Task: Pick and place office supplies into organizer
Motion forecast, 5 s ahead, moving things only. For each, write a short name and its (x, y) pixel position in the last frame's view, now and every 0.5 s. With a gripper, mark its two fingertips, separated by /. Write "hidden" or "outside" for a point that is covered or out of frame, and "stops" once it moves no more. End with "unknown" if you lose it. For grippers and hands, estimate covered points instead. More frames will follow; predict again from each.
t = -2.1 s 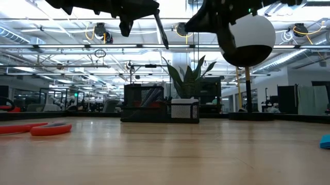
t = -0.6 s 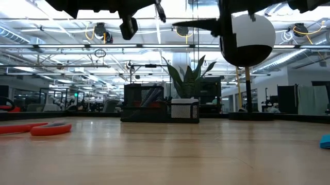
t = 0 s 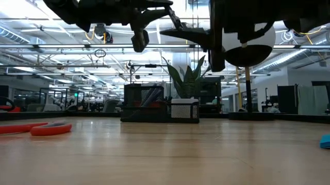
dark pen: (172, 14) hidden (168, 4) (181, 5) (185, 17) (179, 34) (168, 60) (145, 60) (144, 72) (143, 84) (144, 101)
robot's left gripper: (171, 7)/(171, 3) outside (173, 11)/outside outside outside outside outside outside outside outside outside
robot's right gripper: (160, 29)/(156, 0) (152, 1)/outside outside outside outside (171, 11)/(171, 12) (161, 40)/(162, 41) (141, 42)/(141, 43) (136, 71)/(136, 71) (136, 79)/(138, 81) (140, 50)/(142, 53)

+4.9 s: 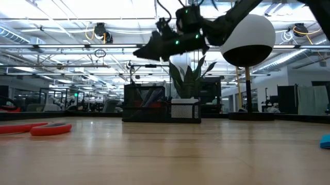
red-handled scissors: (34, 128) (34, 128) (34, 128) (34, 128) (34, 128) (35, 128) (37, 125) (78, 76) (128, 21) (159, 52) (185, 104)
robot's left gripper: outside outside (66, 25)/(46, 14) (7, 90)/outside outside outside outside (39, 77)/(35, 76) outside outside outside
robot's right gripper: (138, 54)/(141, 56) (148, 40)/(149, 44) (146, 19)/(144, 25) (148, 29)/(146, 33) (148, 33)/(148, 37) (148, 33)/(148, 37) (151, 29)/(151, 33) outside/(172, 3) outside outside outside

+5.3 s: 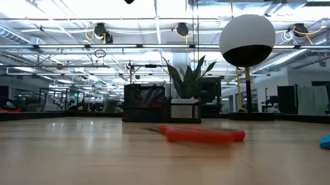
robot's left gripper: outside (122, 4)/outside outside outside outside outside outside stops
robot's right gripper: outside outside outside outside (221, 3)/(211, 7) (228, 18)/(217, 21) (235, 78)/(218, 78) (253, 121)/(232, 119) (257, 127)/(237, 124) (249, 127)/(231, 123) (252, 128)/(234, 124)

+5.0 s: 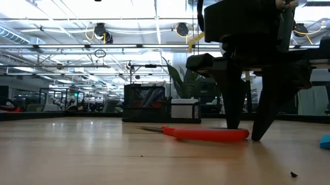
red-handled scissors: (202, 134) (207, 134) (212, 133) (200, 115) (187, 87) (175, 31) (173, 15) (166, 5) stops
robot's left gripper: outside outside outside outside outside outside outside outside outside (144, 8)/outside (145, 10)/outside
robot's right gripper: (252, 128)/(234, 124) (268, 129)/(248, 127) (258, 128)/(253, 128) (252, 128)/(250, 127) (218, 88)/(218, 87) (189, 44)/(189, 43) (184, 32)/(184, 32) (178, 23)/(178, 23) (178, 23)/(178, 23) (178, 23)/(178, 23) (181, 20)/(181, 19)

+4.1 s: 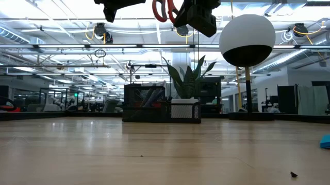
red-handled scissors: (166, 5) (167, 4) (168, 3) (168, 2) (168, 3) (167, 4) (169, 3) (173, 1) hidden hidden hidden
robot's left gripper: outside (144, 8)/outside (147, 12)/outside (158, 13)/outside (159, 8)/outside (161, 1)/outside outside outside outside outside outside
robot's right gripper: (178, 23)/(178, 23) (178, 23)/(178, 23) (180, 18)/(180, 18) (179, 17)/(179, 17) (176, 17)/(176, 16) (178, 13)/(178, 11) outside outside outside outside outside

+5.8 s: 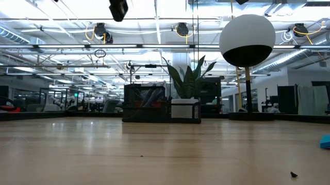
red-handled scissors: hidden (172, 4) (154, 33) (164, 23) (167, 30) (167, 40) (164, 52) (162, 58) (160, 61) (157, 57) (152, 52)
black mesh desk organizer: (159, 106) (159, 106) (159, 106) (159, 106) (159, 106) (159, 106) (159, 106) (157, 106) (153, 106) stops
robot's left gripper: outside outside (129, 0)/outside stops
robot's right gripper: outside outside (155, 24)/(155, 23) (170, 9)/(170, 9) (177, 14)/(177, 15) (175, 25)/(175, 26) (172, 38)/(172, 39) (169, 52)/(169, 53) (169, 49)/(169, 50) (172, 38)/(172, 39) (172, 34)/(172, 35)

